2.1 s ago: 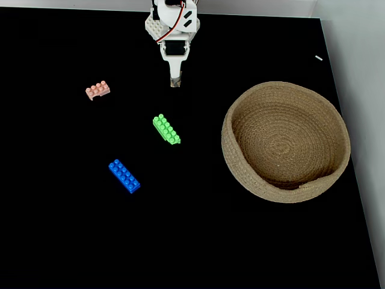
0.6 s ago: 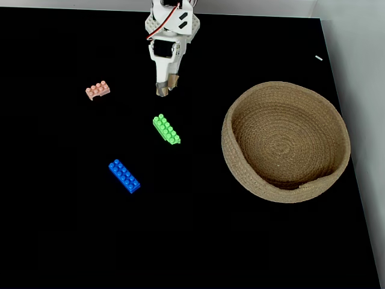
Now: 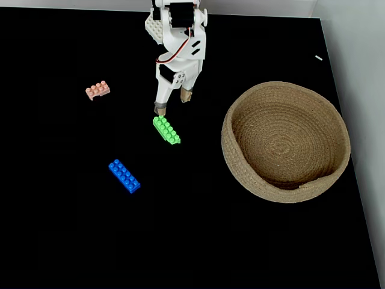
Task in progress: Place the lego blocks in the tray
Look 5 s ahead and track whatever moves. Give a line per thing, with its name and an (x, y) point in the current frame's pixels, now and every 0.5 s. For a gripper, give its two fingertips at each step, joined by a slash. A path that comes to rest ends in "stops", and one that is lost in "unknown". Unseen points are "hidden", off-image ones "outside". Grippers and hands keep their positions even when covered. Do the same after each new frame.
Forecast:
green lego block: (167, 129) (169, 128) (179, 129) (225, 138) (271, 148) stops
blue lego block: (125, 176) (125, 176) (125, 176) (125, 176) (125, 176) (125, 176) (125, 176) (125, 176) (126, 172) (132, 153) (221, 111)
white robot gripper: (160, 114)/(185, 101) (159, 124)/(178, 113) (166, 131)/(181, 120) (207, 124)/(223, 108) (248, 117)/(265, 97) (163, 132)/(195, 114) (108, 167)/(150, 148) (109, 178)/(147, 155) (97, 181)/(132, 161) (120, 154)/(135, 143) (208, 113)/(218, 101)

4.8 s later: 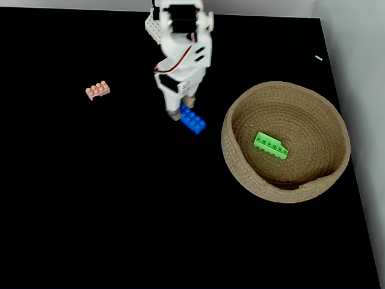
blue lego block: (189, 118) (267, 99) (247, 125) stops
pink lego block: (97, 90) (97, 90) (97, 90) (97, 90) (97, 90) (97, 90) (96, 88) (106, 74) (193, 90) (247, 143) (264, 172)
white robot gripper: (176, 119)/(189, 107) (256, 104)/(261, 92) (232, 126)/(241, 93) (190, 119)/(192, 90) (148, 112)/(144, 87) (106, 105)/(96, 84) (102, 97)/(97, 85) (109, 83)/(106, 72) (194, 100)/(197, 87) (240, 117)/(235, 94) (211, 121)/(217, 106)

